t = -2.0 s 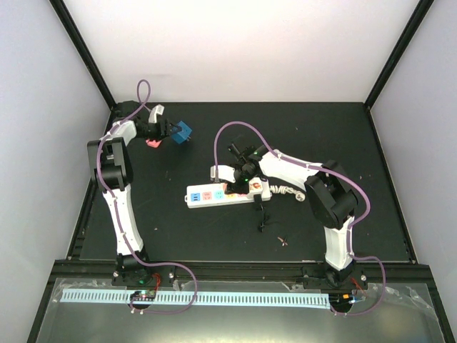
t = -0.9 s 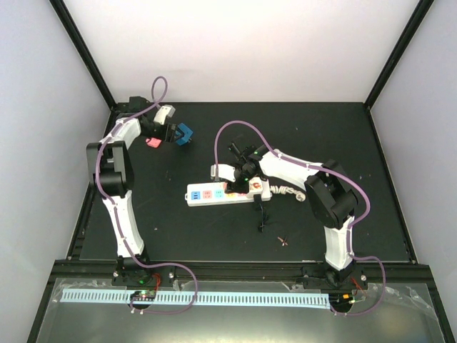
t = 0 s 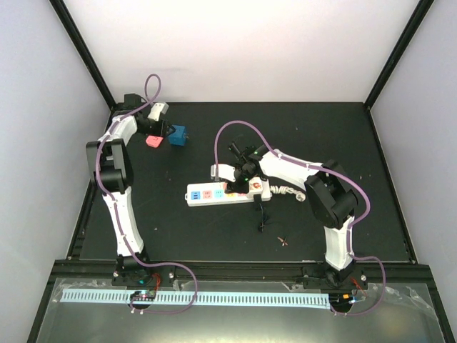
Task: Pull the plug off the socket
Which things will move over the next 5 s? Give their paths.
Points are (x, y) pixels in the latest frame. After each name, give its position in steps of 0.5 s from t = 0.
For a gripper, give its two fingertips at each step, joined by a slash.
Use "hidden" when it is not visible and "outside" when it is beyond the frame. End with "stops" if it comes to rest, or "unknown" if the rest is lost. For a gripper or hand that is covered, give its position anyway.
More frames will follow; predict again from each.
small peach plug: (230, 188) (230, 187) (230, 187) (230, 187) (230, 187) (230, 187) (230, 187) (230, 187) (228, 181) (217, 166) (180, 145)
robot's left gripper: (169, 130)/(175, 131) (160, 127)/(177, 131) (155, 115)/(172, 124) (190, 143)/(198, 159) (215, 171)/(217, 189) (226, 178)/(225, 195) (227, 185)/(227, 194) (227, 185)/(227, 192) (229, 179)/(230, 186) (214, 166)/(216, 172) (173, 141)/(177, 144)
robot's right gripper: (228, 192)/(228, 185) (227, 195)/(229, 177) (229, 180)/(231, 159) (254, 192)/(255, 174) (253, 193)/(255, 177) stops

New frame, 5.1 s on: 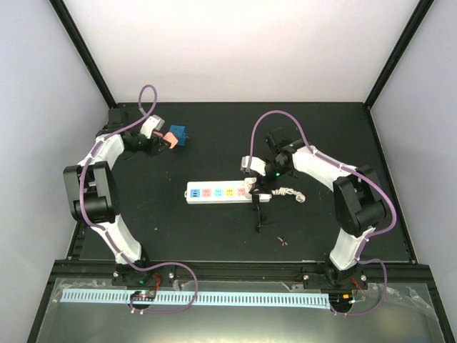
white power strip: (228, 191) (227, 191) (227, 191) (226, 190) (227, 184) (232, 170) (237, 160) (238, 155) stops
small peach plug: (170, 140) (171, 152) (171, 154) (170, 157) (170, 157) (170, 157) hidden (170, 157) stops
black adapter with cable: (256, 202) (255, 202) (255, 202) (253, 201) (251, 197) (246, 189) (241, 179) (240, 175) stops
white cube adapter: (253, 186) (251, 186) (251, 186) (251, 185) (251, 182) (251, 173) (251, 165) (251, 162) stops
robot's left gripper: (166, 142)/(171, 145) (167, 155)/(171, 156) (168, 157)/(172, 157) (163, 157)/(172, 157) (158, 149)/(170, 150) (176, 149)/(188, 154) (204, 160)/(214, 170) (227, 173)/(236, 186) (233, 171)/(242, 183) (236, 170)/(243, 178) (237, 172)/(241, 176)
robot's right gripper: (251, 193)/(252, 179) (250, 193)/(251, 179) (250, 192)/(251, 179) (249, 192)/(250, 178) (247, 188)/(251, 175) (248, 177)/(257, 166) (246, 167)/(258, 160) (245, 163)/(258, 157) stops

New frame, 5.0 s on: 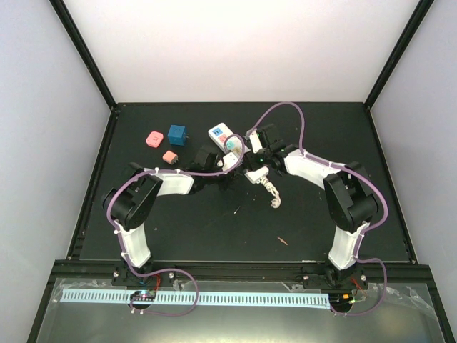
black adapter with cable: (238, 174) (236, 174) (234, 176) (229, 175) (213, 168) (180, 149) (137, 148) (133, 149) (137, 153) stops
robot's left gripper: (237, 172)/(240, 176) (234, 173)/(238, 177) (232, 178)/(236, 183) (228, 176)/(231, 181) (216, 170)/(219, 175) (176, 150)/(181, 153) (136, 147)/(141, 147) (131, 149)/(135, 148) (133, 155)/(139, 152) (131, 159)/(140, 155) (131, 138)/(146, 140)
robot's right gripper: (243, 161)/(256, 155) (241, 161)/(254, 156) (241, 159)/(255, 153) (241, 159)/(254, 153) (241, 159)/(254, 153) (242, 163)/(257, 156) (243, 172)/(262, 163) (243, 165)/(264, 154) (251, 158)/(272, 147) (252, 160)/(272, 149) (256, 158)/(275, 149)

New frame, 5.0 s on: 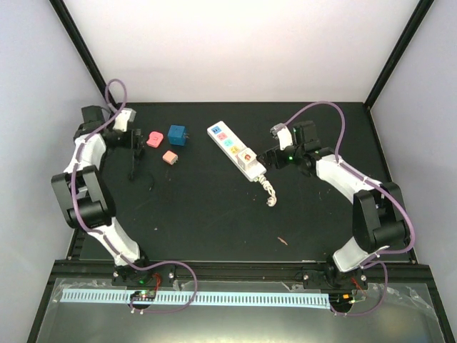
white power strip: (236, 152) (236, 152) (236, 152) (236, 152) (236, 152) (236, 154) (236, 169) (234, 178) (235, 189) stops
white cube adapter: (246, 158) (246, 158) (246, 158) (246, 158) (246, 158) (244, 162) (237, 179) (231, 189) (228, 201) stops
robot's left gripper: (134, 136)/(149, 138) (183, 132)/(199, 147) (222, 149)/(234, 166) (235, 152)/(249, 168) (243, 151)/(255, 163) (242, 157)/(251, 167) (239, 175)/(243, 187) (235, 187)/(234, 200) (235, 198)/(232, 212) (232, 199)/(228, 218) (231, 198)/(228, 214)
robot's right gripper: (257, 158)/(276, 149) (265, 155)/(283, 148) (269, 152)/(288, 147) (271, 151)/(289, 147) (270, 152)/(288, 147) (269, 152)/(286, 148) (266, 154)/(280, 151) (264, 155)/(274, 153) (242, 173)/(247, 171) (233, 179)/(236, 178) (232, 182)/(233, 181)

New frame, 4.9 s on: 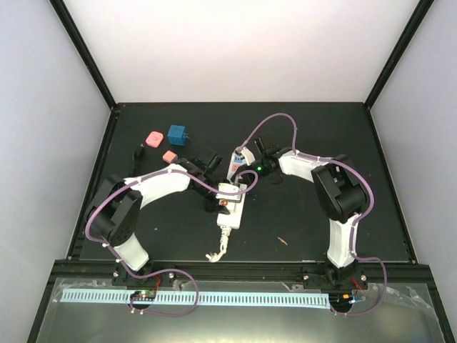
white power strip: (234, 190) (233, 191) (232, 191) (232, 191) (232, 194) (232, 196) (231, 196) (229, 197) (225, 196) (221, 194) (222, 194)
white cube adapter: (226, 204) (225, 205) (225, 205) (224, 205) (222, 207) (221, 209) (220, 210) (217, 211) (214, 210) (210, 208) (210, 206)
robot's left gripper: (232, 198)/(228, 214) (230, 199)/(227, 215) (230, 199)/(227, 214) (229, 198)/(227, 214) (229, 202)/(223, 218) (229, 203)/(223, 218) (228, 202)/(223, 218) (223, 205)/(218, 221) (220, 203)/(215, 218) (216, 201)/(212, 217) (217, 199)/(214, 215)
robot's right gripper: (232, 181)/(233, 180) (232, 182)/(234, 181) (232, 181)/(234, 180) (230, 181)/(233, 178) (232, 185)/(237, 176) (229, 193)/(234, 178) (229, 194)/(234, 179) (228, 192)/(234, 177) (225, 190)/(231, 175) (220, 187)/(226, 173) (220, 187)/(226, 173)

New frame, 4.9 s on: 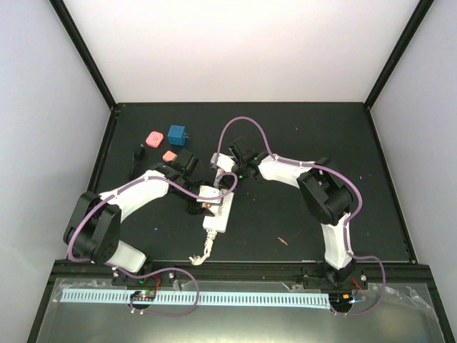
white cube adapter: (211, 206) (206, 205) (185, 192) (171, 182) (165, 178) (164, 181) stops
robot's left gripper: (217, 199)/(213, 215) (212, 197)/(209, 214) (188, 183)/(189, 199) (166, 171)/(166, 188) (162, 164)/(159, 180) (164, 168)/(159, 183) (165, 172)/(158, 187) (166, 175)/(159, 190) (169, 174)/(162, 192) (181, 160)/(179, 185) (174, 145)/(187, 167)
robot's right gripper: (220, 187)/(226, 173) (220, 187)/(226, 173) (220, 188)/(227, 173) (221, 185)/(229, 170) (233, 164)/(243, 151) (249, 160)/(261, 150) (250, 160)/(261, 149) (249, 160)/(261, 150) (249, 161)/(261, 150) (248, 165)/(258, 152) (245, 171)/(252, 157)

